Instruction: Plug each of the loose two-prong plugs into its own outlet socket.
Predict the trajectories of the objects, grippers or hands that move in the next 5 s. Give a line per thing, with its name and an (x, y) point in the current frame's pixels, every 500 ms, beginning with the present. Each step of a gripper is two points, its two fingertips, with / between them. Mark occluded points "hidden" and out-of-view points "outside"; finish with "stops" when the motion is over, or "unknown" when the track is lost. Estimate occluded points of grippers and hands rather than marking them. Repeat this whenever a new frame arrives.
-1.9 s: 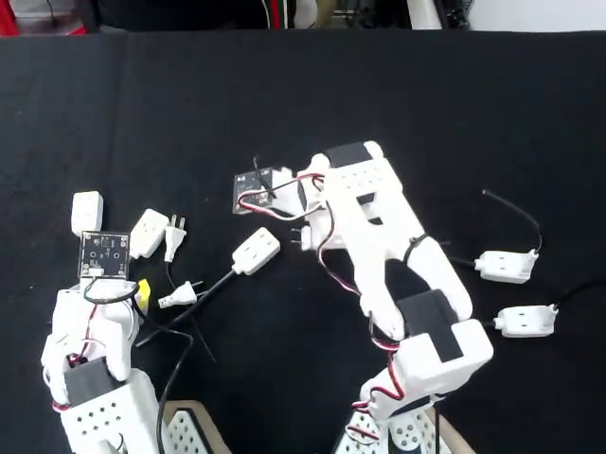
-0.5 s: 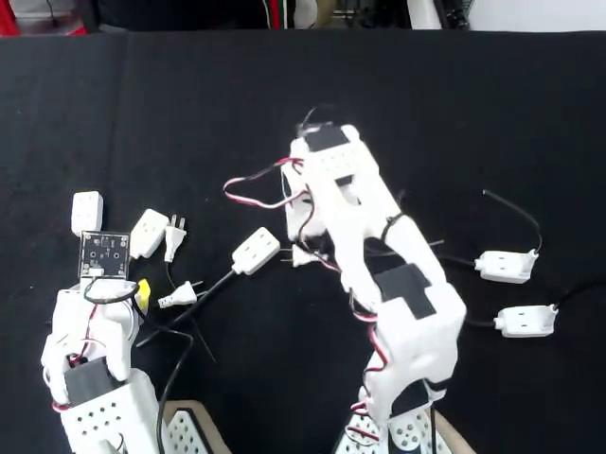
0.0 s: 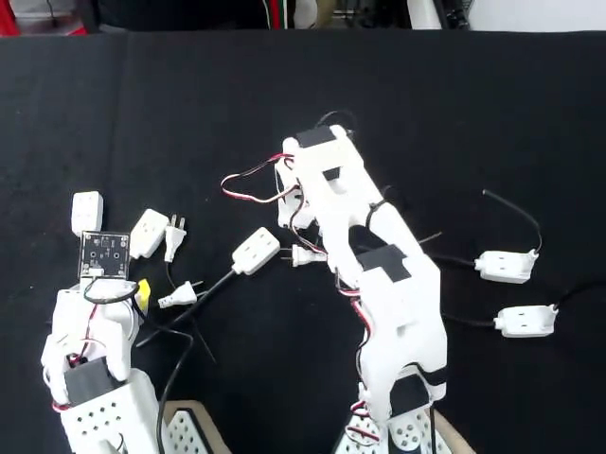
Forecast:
white two-prong plug: (305, 255) (307, 259) (307, 259) (307, 271) (319, 270) (331, 266) (331, 266) (331, 266) (331, 266) (330, 266) (326, 267)
right gripper: (320, 242)/(347, 236) (339, 238)/(367, 233) (345, 253)/(373, 246) (343, 253)/(360, 247) (337, 240)/(351, 235) (331, 226)/(346, 221) (328, 219)/(350, 214) (316, 259)/(347, 249) (316, 263)/(345, 255) (315, 266)/(342, 260) (315, 265)/(335, 261)

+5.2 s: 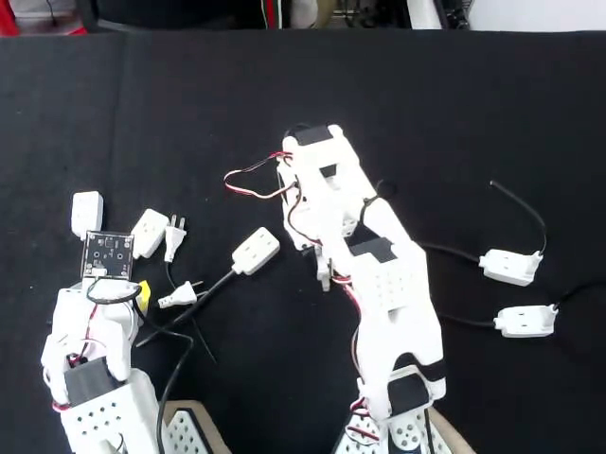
white two-prong plug: (324, 268) (312, 246) (275, 218) (259, 215) (249, 238) (252, 239) (258, 237) hidden hidden hidden hidden
white outlet socket: (256, 251) (256, 251) (256, 251) (256, 251) (256, 251) (256, 251) (256, 251) (256, 251) (255, 251) (259, 253) (272, 257)
left gripper: (123, 285)/(144, 283) (129, 280)/(154, 281) (141, 243)/(191, 248) (198, 234)/(248, 261) (211, 229)/(261, 255) (207, 242)/(255, 267) (201, 264)/(241, 288) (147, 282)/(174, 289) (131, 288)/(154, 292) stops
right gripper: (315, 265)/(332, 261) (302, 244)/(319, 238) (261, 216)/(284, 206) (244, 217)/(270, 204) (233, 237)/(260, 227) (239, 238)/(263, 229) (248, 237)/(268, 227) (257, 244)/(273, 232) (259, 244)/(274, 232) (264, 245)/(279, 233) (280, 247)/(294, 235)

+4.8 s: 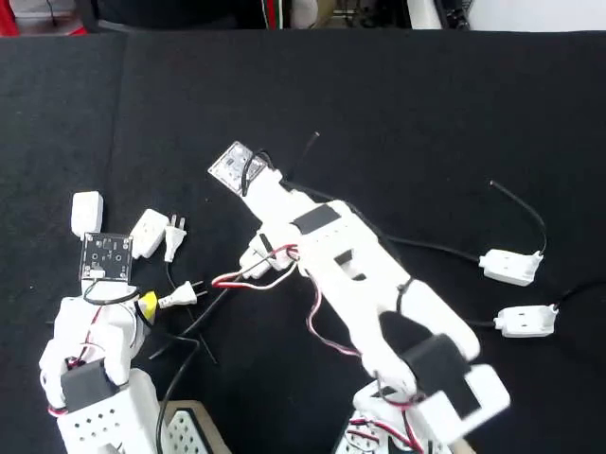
white outlet socket: (262, 255) (288, 259) (390, 252) (481, 263) (486, 269) hidden (488, 269) stops
white socket with plug: (510, 267) (510, 267) (510, 267) hidden hidden hidden (530, 264) stops
left gripper: (130, 288)/(152, 293) (130, 289)/(153, 294) (130, 289)/(153, 294) (130, 289)/(153, 294) (117, 285)/(144, 288) (64, 263)/(105, 259) (48, 232)/(95, 228) (59, 215)/(99, 201) (62, 219)/(100, 206) (69, 223)/(93, 218) (130, 245)/(155, 245)
right gripper: (268, 246)/(282, 234) (297, 249)/(312, 238) (405, 241)/(423, 235) (498, 246)/(518, 249) (490, 235)/(519, 241) (430, 203)/(460, 203) (350, 214)/(377, 207) (344, 224)/(370, 216) (344, 224)/(370, 216) (344, 224)/(370, 216) (360, 227)/(387, 219)

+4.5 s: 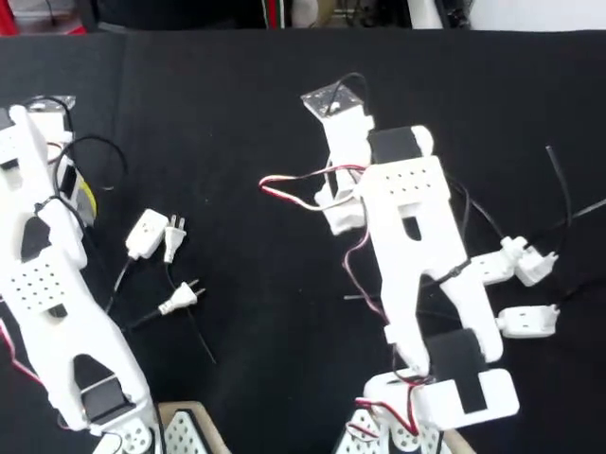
white two-prong plug: (181, 298) hidden hidden hidden hidden (181, 298) (181, 298) hidden hidden (184, 307) (184, 310)
left gripper: (69, 223)/(93, 218) (130, 245)/(155, 245) (191, 267)/(218, 272) (252, 289)/(280, 299) (235, 272)/(266, 286) (59, 278)/(98, 270) (11, 348)/(41, 336) (17, 355)/(52, 344) (19, 358)/(57, 347) stops
right gripper: (344, 224)/(370, 216) (360, 227)/(387, 219) (377, 229)/(404, 223) (393, 232)/(420, 227) (391, 233)/(419, 228) (282, 269)/(301, 251) (189, 311)/(197, 287) (180, 316)/(188, 294) (188, 287)/(198, 267) (197, 261)/(208, 239) (190, 291)/(199, 269)

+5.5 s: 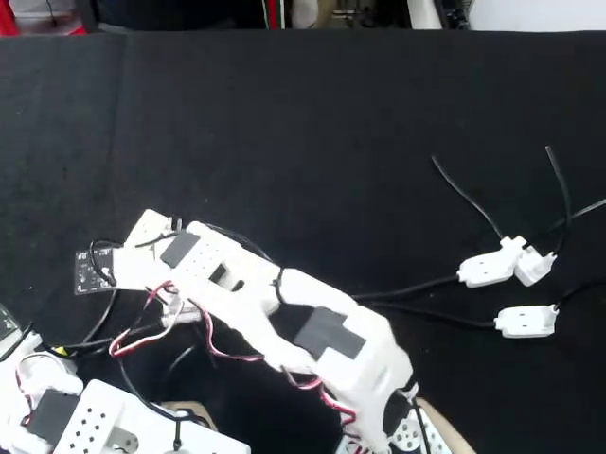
white two-prong plug: (174, 238) (174, 240) (174, 240) (174, 240) (170, 239) hidden hidden (297, 250) (296, 253) stops
white two-prong plug: (185, 312) (185, 313) (186, 313) (186, 313) (186, 311) (181, 294) (177, 281) stops
right gripper: (184, 321)/(189, 300) (196, 269)/(207, 247) (178, 255)/(199, 237) (158, 251)/(186, 238) (159, 247)/(180, 238) (219, 166)/(238, 161) (273, 140)/(288, 134) (296, 224)/(303, 210) (305, 231)/(319, 214) (320, 234)/(342, 217) (345, 267)/(367, 252)

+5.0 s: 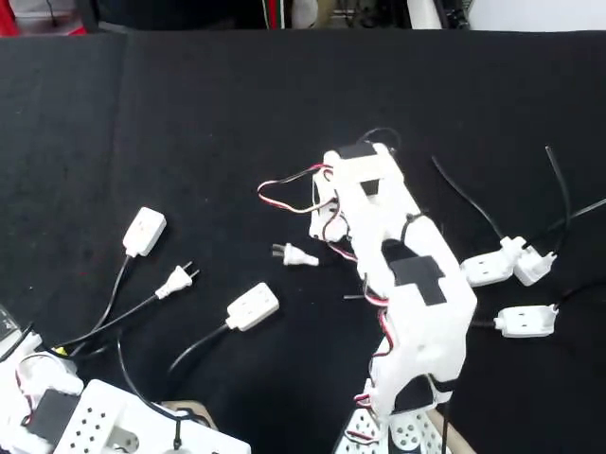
white two-prong plug: (295, 254) (309, 287) (348, 256) (348, 251) (348, 250) (350, 251) (353, 253) (353, 254) (354, 255) (356, 255) (350, 253)
right gripper: (345, 267)/(367, 252) (352, 267)/(367, 260) (369, 217)/(384, 212) (346, 219)/(371, 213) (336, 251)/(367, 245) (337, 258)/(366, 253) (342, 261)/(368, 256) (343, 256)/(369, 252) (344, 248)/(368, 244) (347, 249)/(369, 245) (342, 243)/(362, 239)

